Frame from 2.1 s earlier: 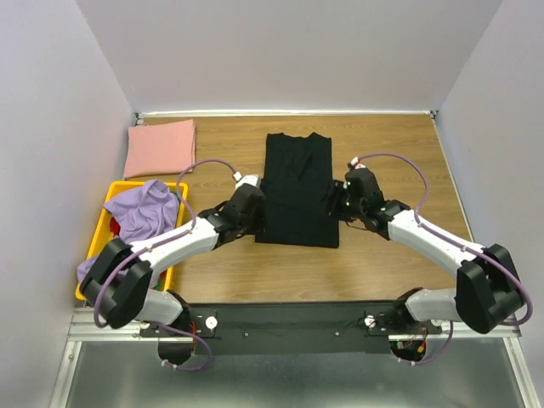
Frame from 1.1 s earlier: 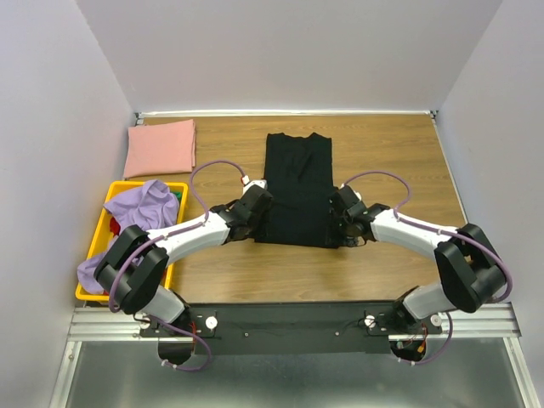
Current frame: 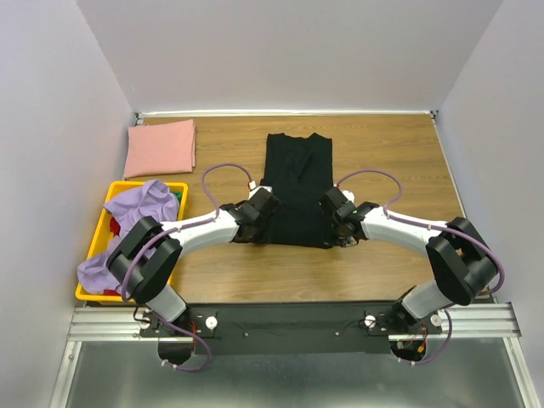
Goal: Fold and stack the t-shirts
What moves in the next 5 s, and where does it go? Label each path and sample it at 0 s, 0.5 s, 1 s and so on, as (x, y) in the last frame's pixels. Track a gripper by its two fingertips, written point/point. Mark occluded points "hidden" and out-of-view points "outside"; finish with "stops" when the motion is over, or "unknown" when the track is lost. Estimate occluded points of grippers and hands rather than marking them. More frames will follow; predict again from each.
black t-shirt: (298, 191) (298, 191) (298, 191) (297, 196) (280, 244) (269, 244) (269, 226) (289, 244) (295, 252) (295, 231) (295, 221)
robot's left gripper: (255, 238)/(267, 240) (256, 236)/(268, 238) (257, 237)/(266, 238) (265, 246)/(265, 246) (266, 335)/(266, 335) (249, 270)/(249, 270) (239, 242)/(239, 242) (264, 271)/(264, 271) (262, 282)/(262, 282) (257, 238)/(257, 238) (258, 212)/(258, 212)
robot's right gripper: (330, 244)/(330, 244) (330, 244)/(330, 244) (330, 244)/(330, 244) (331, 249)/(331, 249) (336, 303)/(336, 303) (318, 249)/(318, 249) (309, 227)/(309, 227) (341, 288)/(341, 288) (328, 325)/(328, 325) (329, 267)/(329, 267) (333, 234)/(333, 234)

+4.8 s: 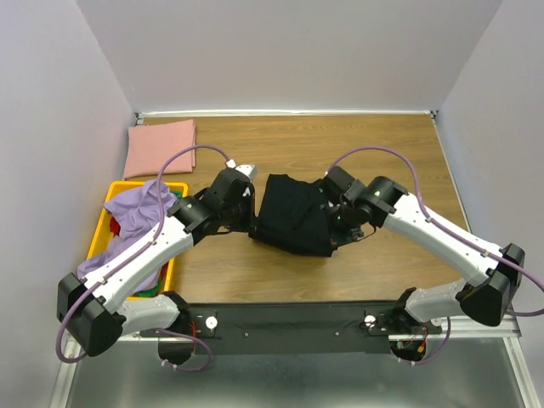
black t-shirt: (294, 216) (296, 227) (296, 242) (287, 238) (280, 225) (277, 217) (274, 210) (273, 206) stops
robot's left gripper: (257, 224)/(257, 224) (258, 221)/(258, 221) (269, 280)/(269, 280) (253, 242)/(253, 242) (245, 211)/(245, 211) (249, 193)/(249, 193) (247, 190)/(247, 190) (241, 186)/(241, 186) (240, 191)/(240, 191) (232, 178)/(239, 176) (251, 194)/(251, 194)
robot's right gripper: (333, 245)/(333, 245) (329, 241)/(329, 241) (340, 268)/(340, 268) (329, 246)/(329, 246) (318, 206)/(318, 206) (313, 199)/(313, 199) (309, 194)/(314, 194) (307, 178)/(307, 178) (301, 179)/(306, 179) (301, 172)/(310, 172) (284, 184)/(290, 186)

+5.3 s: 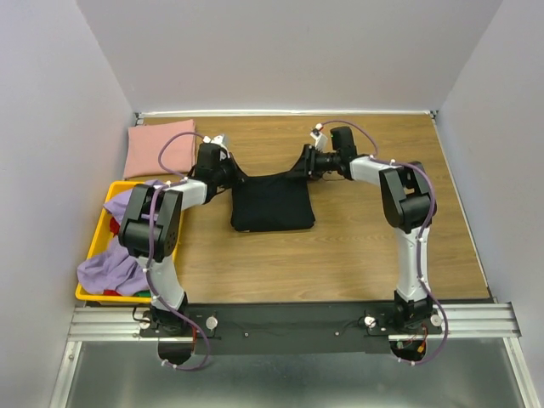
robot's left gripper: (247, 177)/(247, 177) (237, 166)/(243, 164) (249, 184)/(252, 182) (243, 172)/(247, 170) (259, 178)/(263, 177) (246, 213)/(249, 211) (225, 176)/(233, 174) (182, 178)/(203, 174) (180, 181)/(205, 177) stops
robot's right gripper: (286, 176)/(292, 178) (292, 161)/(297, 166) (277, 169)/(280, 175) (288, 163)/(290, 170) (285, 173)/(288, 180) (293, 199)/(296, 206) (260, 197)/(263, 203) (252, 207)/(257, 216) (252, 186)/(257, 195) (254, 190)/(260, 199) (247, 198)/(257, 197)

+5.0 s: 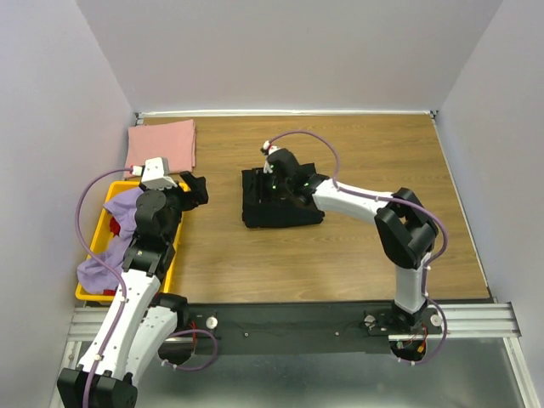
black t-shirt: (281, 197) (280, 197) (280, 198) (281, 198) (284, 198) (283, 198) (276, 196) (262, 178) (248, 161) (217, 142) (193, 141)
robot's left gripper: (178, 182)/(202, 177) (175, 183)/(199, 177) (175, 184)/(199, 178) (177, 188)/(201, 181) (202, 206)/(223, 198) (229, 208)/(246, 197) (248, 215)/(261, 205) (255, 206)/(255, 206) (229, 162)/(229, 162) (188, 136)/(188, 136) (170, 125)/(170, 125)
robot's right gripper: (247, 198)/(257, 197) (244, 223)/(252, 219) (240, 231)/(252, 222) (253, 227)/(253, 227) (258, 229)/(258, 229) (259, 228)/(259, 228) (255, 224)/(255, 224) (251, 226)/(258, 222) (276, 226)/(301, 215) (303, 240)/(330, 232) (300, 235)/(328, 228)

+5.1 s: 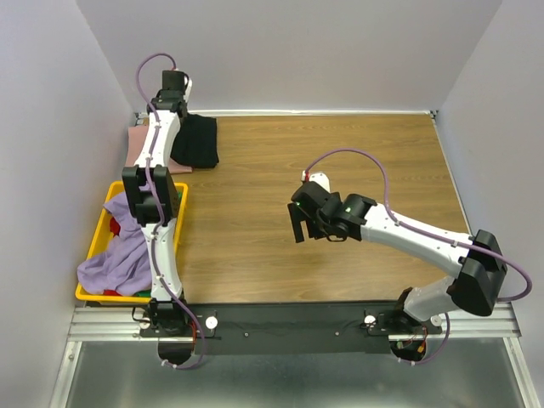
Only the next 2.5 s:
black t-shirt: (188, 141) (163, 145) (157, 148) stops
robot's left gripper: (164, 126)/(164, 126) (135, 130)/(135, 130) (103, 125)/(128, 131) (140, 102)/(169, 104) (140, 144)/(176, 141) (72, 236)/(105, 222)
robot's right gripper: (299, 233)/(327, 226) (299, 232)/(327, 227) (299, 232)/(328, 227) (309, 220)/(338, 217) (389, 166)/(419, 179) (440, 193)/(469, 206)

